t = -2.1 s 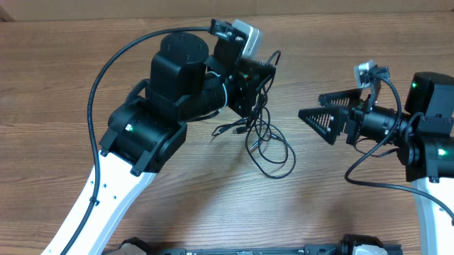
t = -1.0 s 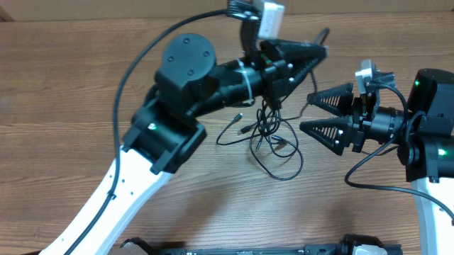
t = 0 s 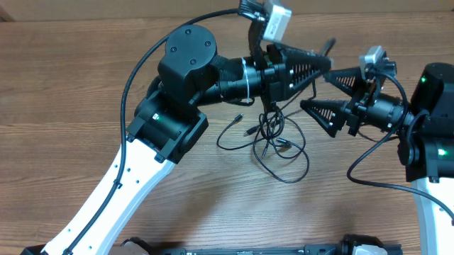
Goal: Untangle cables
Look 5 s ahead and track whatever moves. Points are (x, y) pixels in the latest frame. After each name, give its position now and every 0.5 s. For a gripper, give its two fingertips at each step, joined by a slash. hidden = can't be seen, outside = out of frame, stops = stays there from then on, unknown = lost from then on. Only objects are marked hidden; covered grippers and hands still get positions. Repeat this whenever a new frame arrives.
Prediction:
short black cable: (298, 103) (306, 105) (313, 102) (331, 86) (364, 84) (375, 88) (375, 88) (379, 86) (382, 85) (399, 97) (426, 114)
coiled black cable: (270, 129) (271, 131) (269, 136) (272, 137) (285, 138) (290, 140) (290, 139) (289, 138) (288, 136) (272, 134) (268, 138)
thin black cable: (270, 149) (270, 149) (270, 150) (272, 151) (276, 154) (282, 156) (282, 156) (283, 156) (284, 156) (270, 156) (265, 159)
robot's left gripper: (328, 65)/(328, 65) (336, 81)/(336, 81) (339, 66)/(339, 66) (292, 69)/(319, 80) (249, 95)/(285, 98) (241, 105)/(273, 117) (265, 109)/(282, 137) (275, 118)/(284, 145) (285, 130)/(285, 131) (260, 131)/(260, 131) (256, 137)/(256, 137)
robot's right gripper: (300, 102)/(319, 74) (300, 102)/(313, 72) (301, 102)/(301, 102) (316, 57)/(316, 57) (398, 10)/(398, 10) (412, 5)/(412, 5) (410, 6)/(410, 6) (410, 6)/(410, 6) (416, 4)/(416, 4) outside outside

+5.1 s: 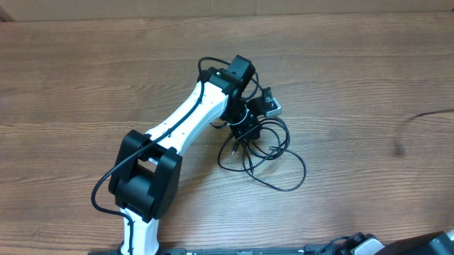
short black cable: (431, 118) (440, 162) (433, 166) stops
coiled black cable: (267, 139) (269, 138) (273, 136) (283, 131) (298, 124) (299, 103) (294, 89) (298, 96) (291, 93) (295, 96) (303, 97)
thin black cable: (264, 159) (266, 159) (269, 159) (282, 156) (302, 151) (292, 139) (280, 117) (284, 129) (274, 124) (280, 127) (288, 129)
robot's left gripper: (257, 137)/(258, 137) (259, 136)/(259, 136) (267, 134)/(267, 134) (269, 133)/(270, 134) (295, 120)/(295, 120) (292, 99)/(292, 99) (282, 80)/(282, 81) (285, 91)/(285, 91) (272, 92)/(272, 93) (280, 91)/(281, 91) (291, 97)/(292, 97)
robot's right gripper: outside outside outside outside (450, 59)/outside (333, 78)/(352, 76) (313, 96)/(320, 84) (315, 100)/(316, 86) (320, 95)/(322, 83) stops

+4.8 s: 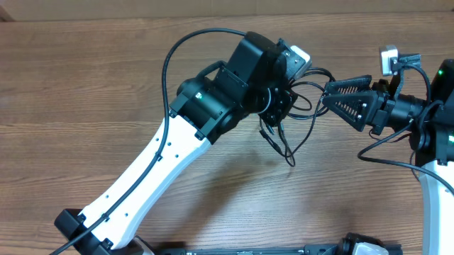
coiled black cable: (304, 98) (303, 97) (305, 98) (309, 99) (302, 119) (296, 117) (305, 96) (320, 99) (330, 101) (344, 117) (340, 131)
thin black cable: (289, 129) (287, 130) (290, 129) (293, 134) (279, 145) (276, 147) (282, 132) (299, 136) (309, 139) (323, 156) (298, 174)
robot's left gripper: (292, 96)/(292, 96) (293, 95)/(293, 95) (294, 96)/(295, 96) (297, 98)/(298, 98) (285, 117)/(285, 117) (281, 118)/(281, 118) (289, 96)/(289, 96) (305, 101)/(305, 101) (317, 105)/(317, 105) (333, 125)/(333, 125) (317, 143)/(317, 143)
robot's right gripper: (320, 97)/(321, 85) (320, 93)/(323, 82) (320, 91)/(324, 81) (323, 84)/(323, 84) (336, 48)/(336, 48) (342, 54)/(350, 38) (345, 67)/(353, 58) (343, 70)/(354, 61) (346, 69)/(361, 66) (361, 68)/(388, 72) (391, 64)/(433, 77)

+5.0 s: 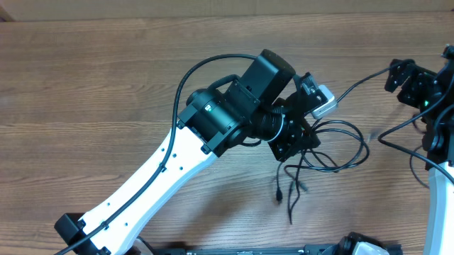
coiled black cable: (340, 131) (323, 111) (306, 90) (301, 82) (312, 92) (313, 93) (308, 91) (305, 90) (303, 89) (301, 101) (294, 95)
thin black cable: (298, 174) (290, 149) (283, 125) (282, 114) (294, 124) (294, 125) (287, 125) (281, 129) (275, 133) (275, 130) (275, 119)
robot's left gripper: (317, 143)/(317, 143) (303, 131)/(303, 131) (283, 94)/(283, 94) (298, 90)/(298, 90) (312, 96)/(312, 97) (298, 92)/(298, 92) (303, 93)/(303, 93) (321, 111)/(321, 111) (283, 113)/(283, 113) (280, 106)/(280, 106) (276, 92)/(276, 92)
robot's right gripper: (391, 64)/(433, 77) (372, 75)/(409, 86) (342, 89)/(367, 96) (335, 89)/(353, 91) (336, 88)/(356, 89) (337, 87)/(357, 89) (337, 85)/(358, 87) (345, 81)/(371, 84) (385, 77)/(427, 88) (362, 91)/(397, 101) (331, 96)/(343, 96)

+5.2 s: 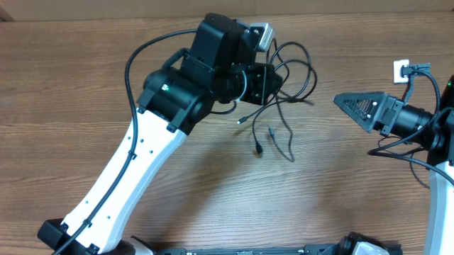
coiled black cable: (289, 85) (317, 87) (333, 96) (329, 99) (326, 102) (325, 105) (326, 106) (326, 106) (318, 106) stops
thin black cable: (273, 113) (291, 125) (292, 145) (296, 152) (304, 153) (309, 153) (310, 150) (311, 149) (305, 147) stops
robot's left gripper: (281, 81)/(282, 81) (312, 92)/(312, 92) (324, 104)/(325, 104) (277, 99)/(296, 102) (273, 97)/(293, 101) (281, 88)/(307, 101) (285, 84)/(308, 96) (295, 89)/(309, 98) (296, 88)/(306, 94) (296, 89)/(304, 93) (305, 93)/(305, 93)
robot's right gripper: (332, 99)/(337, 96) (334, 98)/(336, 93) (335, 95)/(335, 95) (335, 95)/(335, 95) (335, 95)/(335, 95) (335, 97)/(335, 97) (335, 99)/(335, 99) (333, 99)/(333, 99) (319, 104)/(319, 104) stops

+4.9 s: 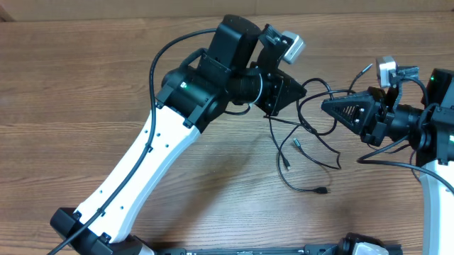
coiled black cable: (319, 107) (317, 107) (319, 132) (329, 162) (335, 176) (335, 176) (335, 176) (335, 176) (335, 176) (335, 177) (326, 145)
thin black cable: (307, 147) (305, 147) (302, 148) (302, 147) (302, 147) (302, 147) (302, 147) (302, 147) (302, 147) (302, 147) (284, 127)
robot's left gripper: (304, 93)/(304, 93) (305, 93)/(305, 93) (317, 91)/(317, 91) (328, 89)/(328, 89) (284, 114)/(284, 114) (285, 141)/(303, 161) (282, 152)/(307, 167) (291, 156)/(317, 168) (294, 162)/(308, 167) (302, 164)/(302, 164) (288, 113)/(288, 113)
robot's right gripper: (319, 104)/(319, 104) (319, 100)/(319, 100) (331, 101)/(331, 101) (350, 106)/(351, 106) (334, 108)/(366, 115) (350, 100)/(379, 120) (351, 99)/(379, 121) (351, 99)/(379, 121) (351, 99)/(379, 121) (350, 104)/(377, 126) (341, 108)/(367, 128)

